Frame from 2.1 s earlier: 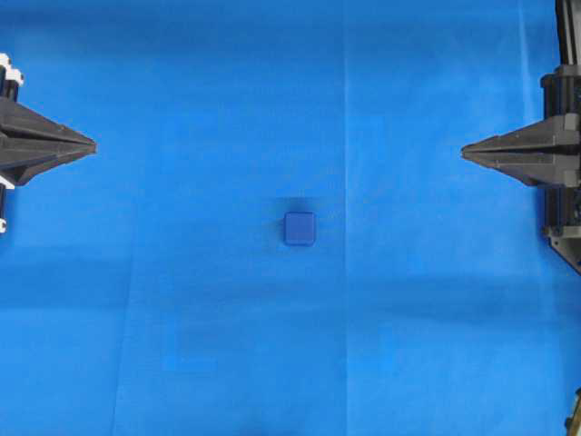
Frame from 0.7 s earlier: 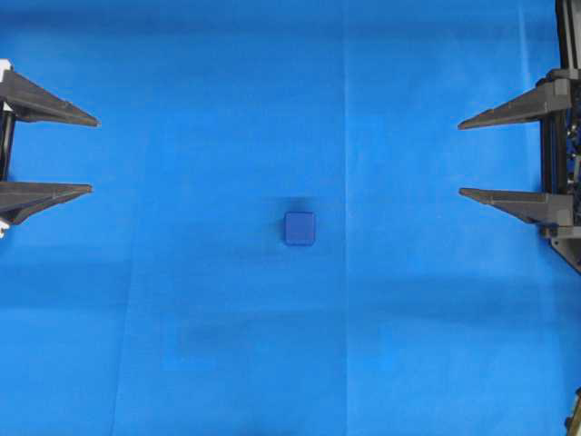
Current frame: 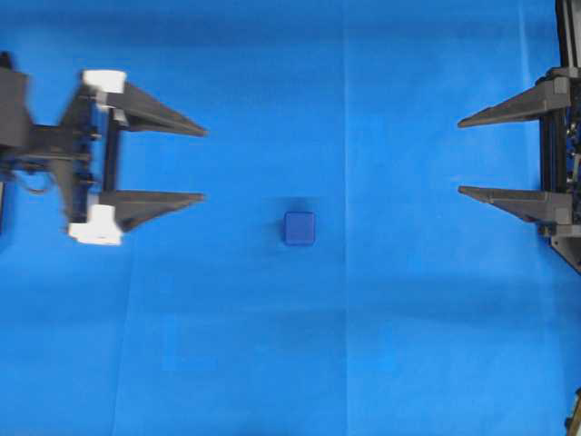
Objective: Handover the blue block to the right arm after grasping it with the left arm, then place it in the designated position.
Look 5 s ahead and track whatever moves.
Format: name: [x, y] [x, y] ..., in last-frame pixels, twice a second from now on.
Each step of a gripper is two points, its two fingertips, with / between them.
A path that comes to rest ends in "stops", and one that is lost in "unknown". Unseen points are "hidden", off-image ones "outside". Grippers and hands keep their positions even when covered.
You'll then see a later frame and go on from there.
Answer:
left gripper: [206, 133]/[203, 197] [310, 142]/[309, 206] [335, 152]/[335, 216] [319, 164]/[320, 229] [302, 175]/[305, 242] [302, 175]/[305, 242] [302, 175]/[305, 242] [304, 177]/[307, 242] [304, 186]/[306, 248] [301, 200]/[302, 258] [301, 204]/[302, 259]
right gripper: [458, 124]/[458, 189] [458, 124]/[458, 189] [457, 124]/[458, 188] [455, 125]/[455, 189] [453, 125]/[453, 190] [453, 125]/[453, 190] [453, 125]/[453, 190] [453, 126]/[453, 190] [451, 127]/[451, 191] [447, 129]/[448, 192] [446, 130]/[447, 193]

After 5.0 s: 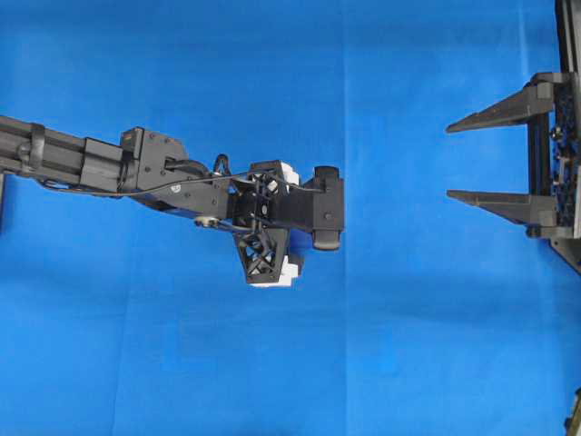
blue block: [300, 228] [301, 223] [295, 218] [288, 201] [282, 183] [280, 179] [280, 180] [280, 180] [277, 177] [268, 170] [253, 162]
left gripper: [301, 204]/[302, 260] [303, 205]/[307, 239] [297, 201]/[301, 235] [292, 180]/[296, 221] [288, 159]/[292, 206] [286, 155]/[291, 203] [286, 155]/[291, 203] [286, 155]/[291, 203] [284, 152]/[290, 202] [276, 145]/[283, 198] [264, 138]/[271, 193]

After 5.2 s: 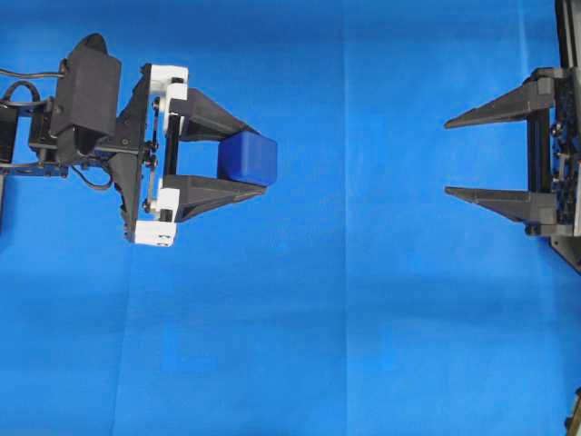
right gripper: [444, 125]/[445, 190] [445, 122]/[444, 188] [447, 121]/[442, 180] [447, 134]/[438, 172] [443, 146]/[434, 175] [443, 147]/[434, 176] [444, 149]/[434, 177] [439, 151]/[430, 179] [398, 153]/[397, 181] [315, 155]/[324, 182] [247, 151]/[263, 178]

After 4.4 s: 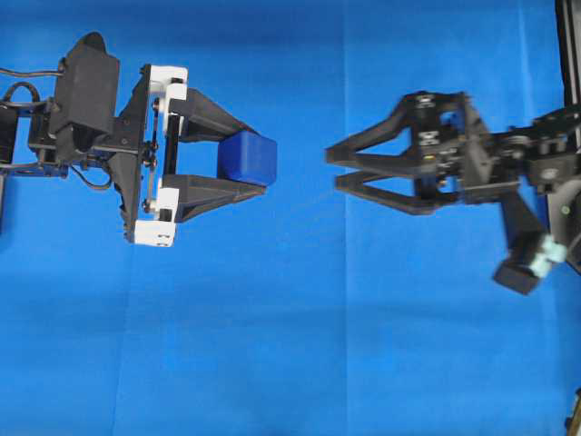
blue block: [247, 159] [247, 159] [246, 157] [246, 155] [246, 153] [260, 152] [293, 149] [338, 141] [355, 143] [372, 145] [391, 134]
right gripper: [326, 155]/[334, 183] [258, 152]/[273, 178] [222, 150]/[241, 174] [221, 148]/[241, 171] [222, 144]/[241, 170] [237, 141]/[256, 171] [272, 137]/[288, 171] [320, 124]/[335, 166] [338, 117]/[350, 171] [358, 113]/[362, 176] [379, 103]/[377, 165]

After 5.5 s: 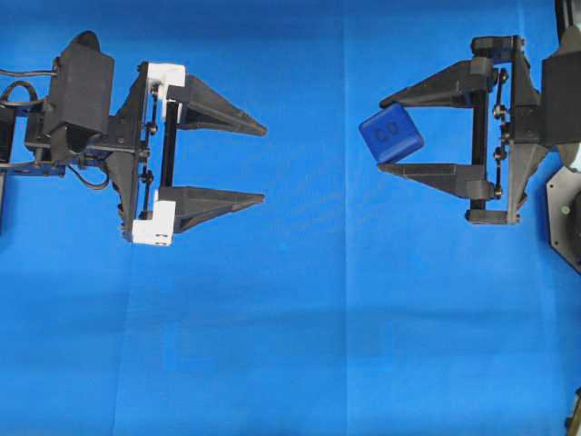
blue block: [391, 134] [392, 134] [396, 136] [401, 139] [408, 149] [412, 158] [381, 181] [336, 208] [314, 219] [307, 221] [301, 224]
right gripper: [379, 104]/[378, 166] [380, 103]/[379, 164] [385, 105]/[382, 166] [390, 109]/[386, 169] [397, 120]/[393, 178] [400, 130]/[397, 186] [370, 154]/[368, 207] [325, 182]/[327, 232] [300, 195]/[303, 242] [288, 198]/[290, 247] [276, 202]/[278, 252]

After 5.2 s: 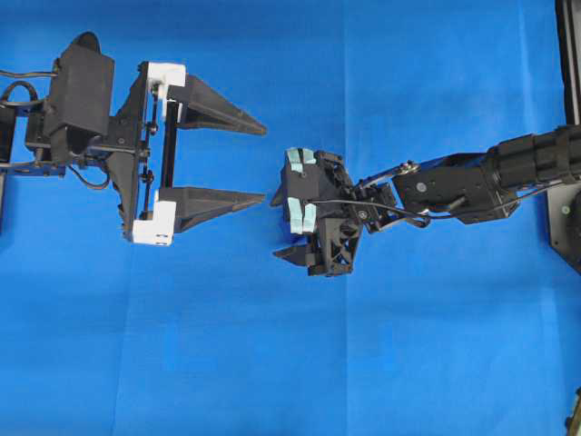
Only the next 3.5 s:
right gripper: [271, 203]/[273, 253] [299, 173]/[299, 229] [327, 142]/[325, 205] [372, 121]/[370, 188] [367, 122]/[367, 190] [364, 115]/[366, 184] stops

